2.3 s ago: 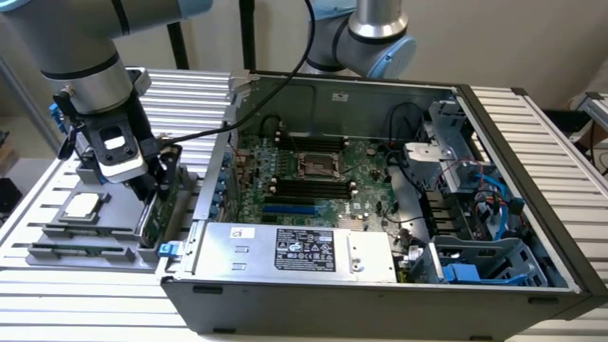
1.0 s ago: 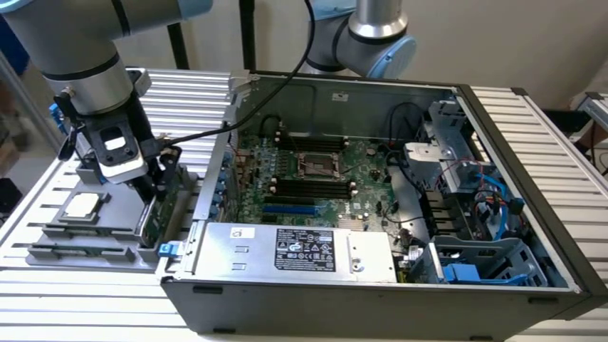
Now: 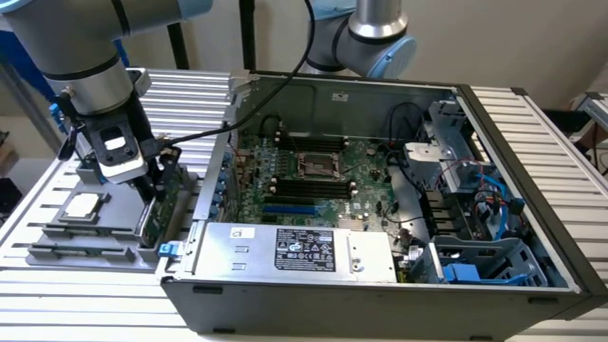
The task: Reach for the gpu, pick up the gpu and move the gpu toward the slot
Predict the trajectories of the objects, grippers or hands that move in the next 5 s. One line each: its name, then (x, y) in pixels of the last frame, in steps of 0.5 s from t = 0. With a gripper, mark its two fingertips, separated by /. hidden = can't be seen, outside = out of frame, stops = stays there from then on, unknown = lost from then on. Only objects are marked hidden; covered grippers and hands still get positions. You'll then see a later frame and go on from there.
green graphics card: (160, 208) (160, 208) (159, 207) (158, 205) (158, 202) (157, 199) (152, 190) (150, 182) (147, 174) (145, 163) (147, 153)
black two-finger gripper: (149, 201)/(161, 199) (149, 201)/(161, 199) (149, 200)/(160, 198) (148, 198)/(159, 196) (146, 195)/(158, 193) (145, 193)/(157, 191) (141, 186)/(153, 184) (138, 177)/(151, 175) (136, 168)/(148, 166) (134, 157)/(147, 155) (135, 145)/(149, 143)

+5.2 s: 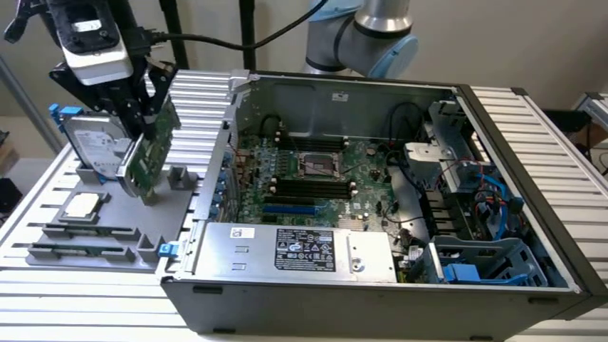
green graphics card: (148, 149) (154, 138) (164, 127) (177, 117) (193, 110) (210, 111) (228, 111) (245, 112) (265, 114) (285, 117) (304, 119)
black two-finger gripper: (136, 140)/(149, 139) (142, 126)/(156, 125) (152, 113)/(167, 112) (165, 102)/(182, 101) (182, 93)/(199, 93) (202, 92)/(219, 93) (220, 92)/(238, 93) (238, 93)/(255, 94) (261, 95)/(277, 95) (281, 97)/(297, 98) (299, 101)/(315, 102)

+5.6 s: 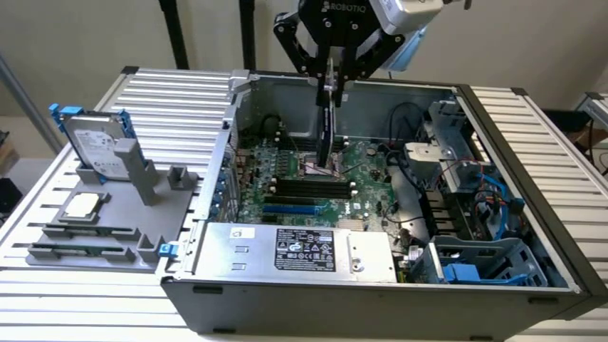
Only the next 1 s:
green graphics card: (327, 123) (333, 126) (339, 129)
black two-finger gripper: (321, 105)/(337, 106) (327, 108)/(343, 109) (333, 111)/(349, 112)

